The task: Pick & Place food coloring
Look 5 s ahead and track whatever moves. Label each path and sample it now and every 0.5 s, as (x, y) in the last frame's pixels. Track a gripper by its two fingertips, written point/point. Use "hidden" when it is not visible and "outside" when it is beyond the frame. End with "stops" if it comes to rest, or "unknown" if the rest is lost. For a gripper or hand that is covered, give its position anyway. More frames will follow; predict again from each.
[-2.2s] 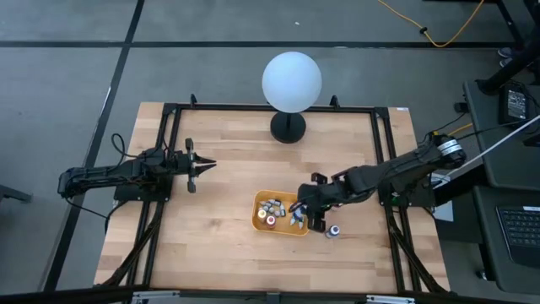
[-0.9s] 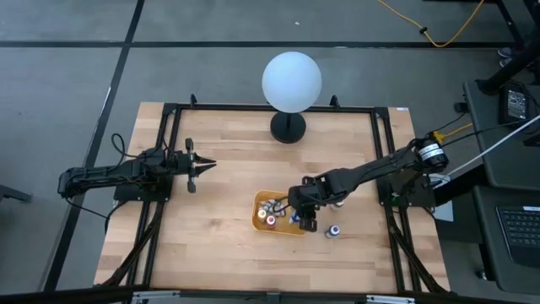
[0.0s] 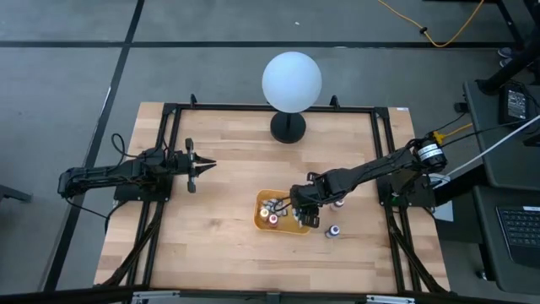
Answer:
robot's right gripper: (304, 208)/(305, 200) (301, 209)/(303, 200) (301, 210)/(302, 198) (301, 210)/(302, 197) (299, 203)/(301, 189) (313, 209)/(316, 194) (333, 223)/(339, 209) (338, 223)/(348, 206) (337, 223)/(347, 206) (332, 228)/(342, 211) (333, 232)/(344, 216)

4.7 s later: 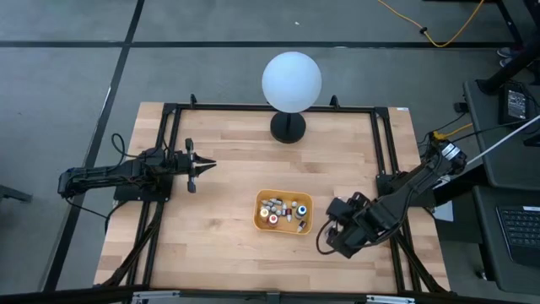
dark blue food coloring bottle: (332, 231) hidden hidden hidden hidden (309, 230) (288, 225) stops
robot's right gripper: (331, 230)/(341, 213) (332, 235)/(343, 220) (330, 235)/(340, 221) (332, 232)/(338, 223) (331, 234)/(335, 226) (308, 236)/(309, 226) (293, 228)/(293, 219) (289, 227)/(288, 219) (287, 228)/(287, 219) stops

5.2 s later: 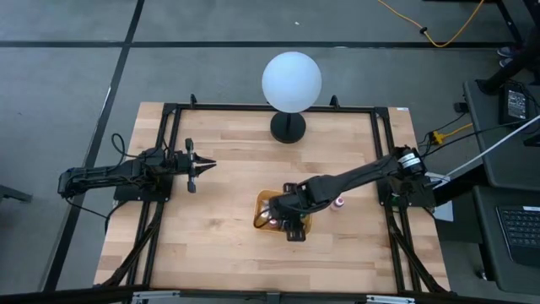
red food coloring bottle: (337, 203) hidden hidden hidden hidden hidden hidden hidden hidden (327, 207) (317, 216)
robot's right gripper: (285, 227)/(284, 214) (303, 199)/(305, 184) (337, 192)/(347, 175) (336, 200)/(346, 185) (334, 202)/(344, 187) (335, 202)/(345, 187) (338, 201)/(348, 186) (337, 203)/(348, 189) (336, 203)/(343, 192) (332, 206)/(336, 199) (322, 219)/(324, 211)

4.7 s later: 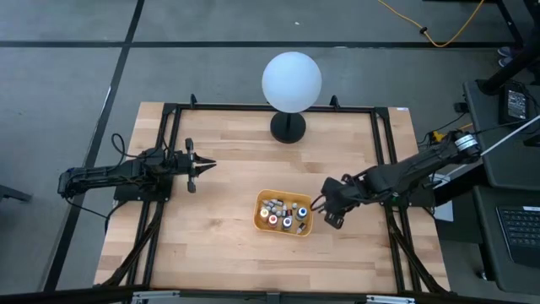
red food coloring bottle: (327, 207) (310, 222) hidden hidden hidden (290, 215) stops
robot's right gripper: (328, 210)/(331, 203) (314, 225)/(316, 217) (302, 228)/(303, 219) (301, 228)/(302, 219) (302, 228)/(304, 219) (301, 230)/(303, 218) (300, 231)/(301, 218) (310, 203)/(309, 187) (342, 174)/(341, 167) (345, 186)/(345, 186) (340, 187)/(340, 187)

